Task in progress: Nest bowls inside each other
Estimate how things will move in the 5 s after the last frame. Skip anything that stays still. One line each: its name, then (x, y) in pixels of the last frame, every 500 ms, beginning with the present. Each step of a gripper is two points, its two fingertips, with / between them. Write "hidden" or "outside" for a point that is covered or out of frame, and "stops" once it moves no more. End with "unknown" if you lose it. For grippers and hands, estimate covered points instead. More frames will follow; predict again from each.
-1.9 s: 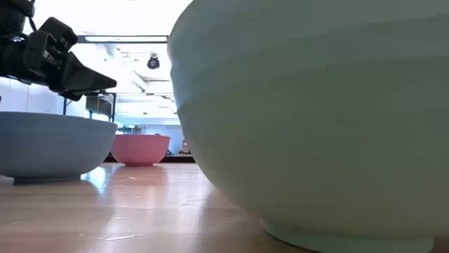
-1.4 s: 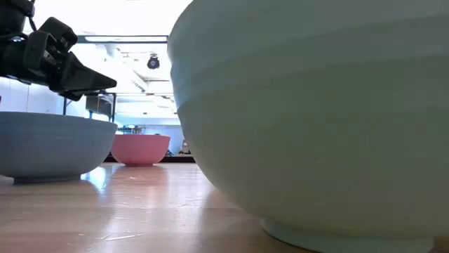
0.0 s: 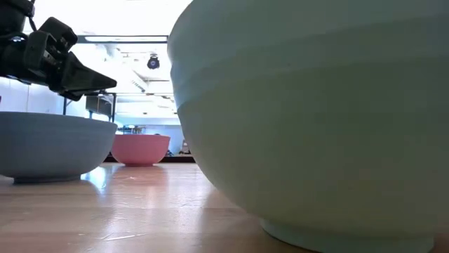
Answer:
robot's left gripper: (112, 90)/(112, 90) (112, 90)/(112, 90) (112, 90)/(112, 90) (112, 90)/(112, 90) (118, 50)/(118, 50) outside outside outside (141, 14)/(141, 14) (148, 52)/(148, 52) (117, 62)/(117, 62)
robot's right gripper: (332, 80)/(332, 80) (332, 80)/(332, 80) (332, 79)/(332, 79) (331, 54)/(331, 54) (341, 8)/(341, 8) outside outside outside (321, 41)/(321, 41) (320, 93)/(321, 94) (317, 114)/(319, 118)

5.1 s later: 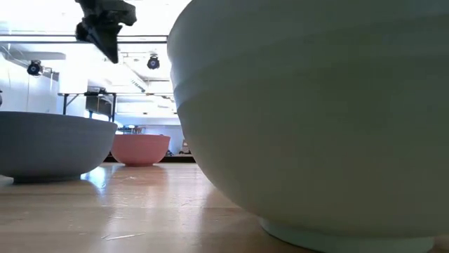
robot's left gripper: (112, 63)/(112, 63) (107, 64)/(107, 64) (110, 65)/(110, 65) (113, 66)/(113, 66) (113, 66)/(113, 66) (122, 64)/(122, 64) (131, 60)/(131, 60) stops
robot's right gripper: (319, 119)/(321, 122) (326, 154)/(329, 154) (331, 171)/(334, 169) (327, 168)/(330, 168) (327, 164)/(327, 164) (312, 103)/(312, 103) (309, 69)/(310, 70) (326, 125)/(326, 127) (332, 160)/(332, 161) (325, 156)/(325, 156) (301, 114)/(301, 114)

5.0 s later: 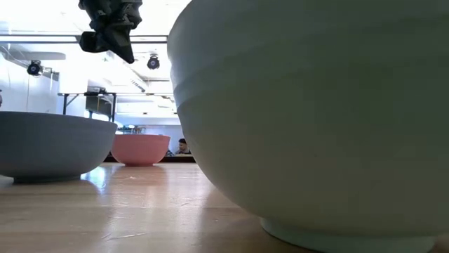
robot's left gripper: (130, 63)/(130, 63) (129, 64)/(129, 64) (120, 68)/(120, 68) (119, 68)/(119, 68) (119, 69)/(119, 69) (120, 72)/(120, 72) (120, 74)/(120, 74) stops
robot's right gripper: (299, 110)/(299, 110) (274, 45)/(274, 45) (259, 36)/(259, 36) (267, 55)/(266, 56) (264, 102)/(262, 102) (260, 83)/(248, 88) (267, 79)/(260, 83) (262, 83)/(262, 83) (266, 91)/(266, 91) (275, 106)/(275, 106) (275, 108)/(275, 108)

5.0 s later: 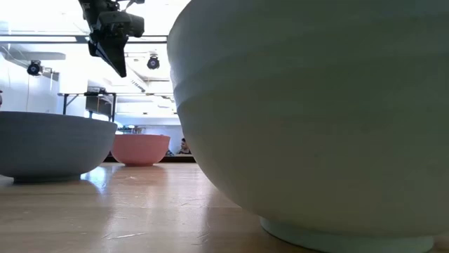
gray bowl: (46, 146) (46, 146) (46, 146) (46, 146) (46, 146) (46, 146) (46, 146) (46, 146) (46, 146) (37, 140) (102, 73)
robot's left gripper: (122, 76)/(122, 76) (123, 76)/(123, 76) (123, 76)/(123, 76) (124, 75)/(124, 75) (122, 75)/(122, 75) (80, 45)/(80, 45) (43, 86)/(43, 86) (32, 110)/(38, 107) (23, 132)/(30, 128) (19, 132)/(19, 132) (92, 88)/(92, 88)
robot's right gripper: (275, 108)/(275, 108) (280, 114)/(275, 115) (266, 93)/(259, 96) (242, 52)/(243, 55) (261, 24)/(261, 28) (270, 38)/(270, 42) (267, 32)/(267, 36) (266, 28)/(266, 33) (266, 28)/(266, 33) (266, 28)/(266, 33) (266, 23)/(265, 27)

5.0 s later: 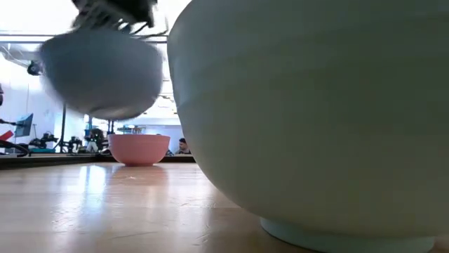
robot's left gripper: (92, 88)/(92, 88) (191, 52)/(191, 52) (221, 70)/(221, 70) (209, 93)/(210, 93) (211, 109)/(211, 109) (210, 111)/(210, 111) (209, 112)/(212, 110) (202, 105)/(211, 100) (155, 51)/(156, 39) (3, 27)/outside outside
robot's right gripper: (266, 23)/(265, 27) (302, 26)/(300, 31) (349, 36)/(348, 41) (352, 43)/(351, 48) (352, 45)/(351, 49) (352, 46)/(350, 50) (352, 46)/(350, 50) (352, 46)/(350, 50) (352, 45)/(350, 50) (345, 57)/(344, 60) (336, 57)/(335, 60)

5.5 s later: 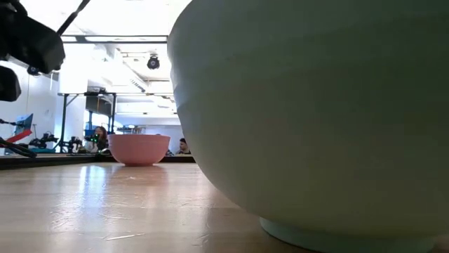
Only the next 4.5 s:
robot's left gripper: outside outside (124, 36)/(124, 36) (220, 40)/(220, 40) (214, 67)/(214, 67) (223, 81)/(223, 81) (212, 88)/(212, 88) (211, 91)/(211, 91) (208, 101)/(208, 101) (202, 107)/(205, 106)

